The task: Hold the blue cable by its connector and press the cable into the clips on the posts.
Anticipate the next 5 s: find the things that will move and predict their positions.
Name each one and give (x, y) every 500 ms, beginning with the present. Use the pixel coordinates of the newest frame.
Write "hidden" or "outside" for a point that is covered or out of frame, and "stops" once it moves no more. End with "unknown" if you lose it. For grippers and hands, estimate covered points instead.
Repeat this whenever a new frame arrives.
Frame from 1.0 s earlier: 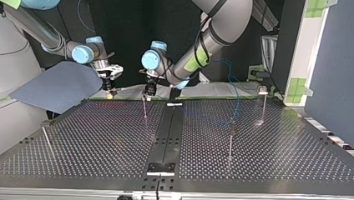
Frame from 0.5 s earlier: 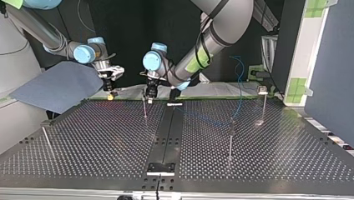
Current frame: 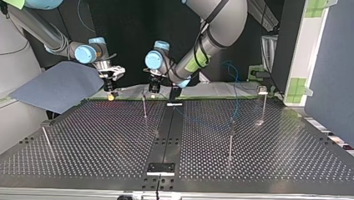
robot's left gripper: (153, 97) (156, 100) (153, 109) (158, 113) (160, 111) (161, 104) (154, 96) (150, 76) (150, 82) (150, 86) (151, 87)
robot's right gripper: (113, 95) (111, 97) (110, 99) (106, 99) stops

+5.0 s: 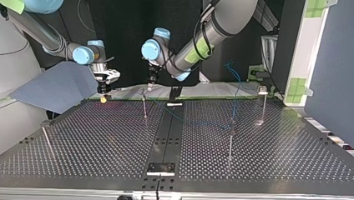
blue cable: (196, 123) (196, 123) (196, 123) (196, 123) (196, 123) (196, 122) (196, 119) (195, 113) (194, 108) stops
robot's left gripper: (151, 87) (153, 88) (151, 84) (154, 86) (160, 83) (167, 74) (177, 64) (189, 52) (198, 41) stops
robot's right gripper: (106, 98) (106, 98) (105, 98) (106, 98) (106, 97) (105, 96) (100, 98) (91, 102) (79, 110) stops

